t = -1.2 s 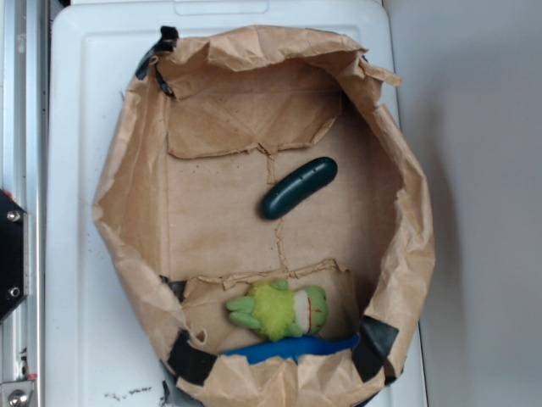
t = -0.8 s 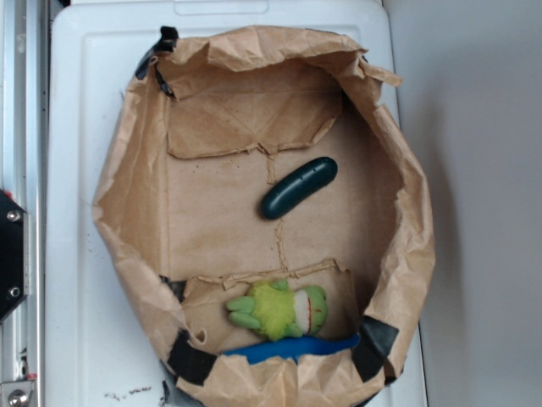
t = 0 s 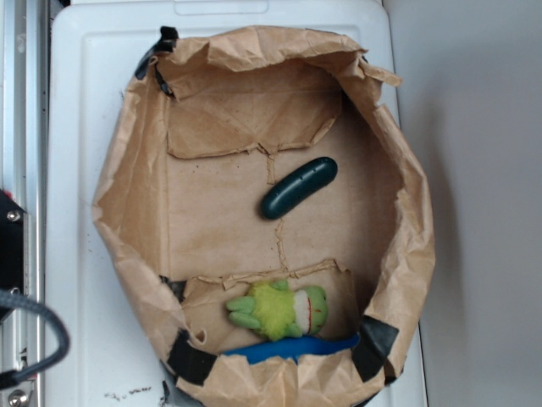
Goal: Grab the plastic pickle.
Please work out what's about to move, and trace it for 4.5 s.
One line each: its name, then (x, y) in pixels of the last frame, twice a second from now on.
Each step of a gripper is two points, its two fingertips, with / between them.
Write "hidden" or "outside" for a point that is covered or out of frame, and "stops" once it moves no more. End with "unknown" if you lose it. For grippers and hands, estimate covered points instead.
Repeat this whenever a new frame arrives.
dark green plastic pickle: (298, 187) (298, 187) (298, 187) (298, 187) hidden hidden (298, 187) (306, 202) (318, 228) (329, 248)
black robot gripper: outside (124, 295)/(120, 181) (233, 284)/(233, 174) (233, 273)/(233, 163) (278, 259)/(258, 157) (293, 245)/(271, 158) (309, 232)/(283, 158) (322, 237)/(295, 176) (333, 255)/(308, 205) (341, 269)/(318, 228)

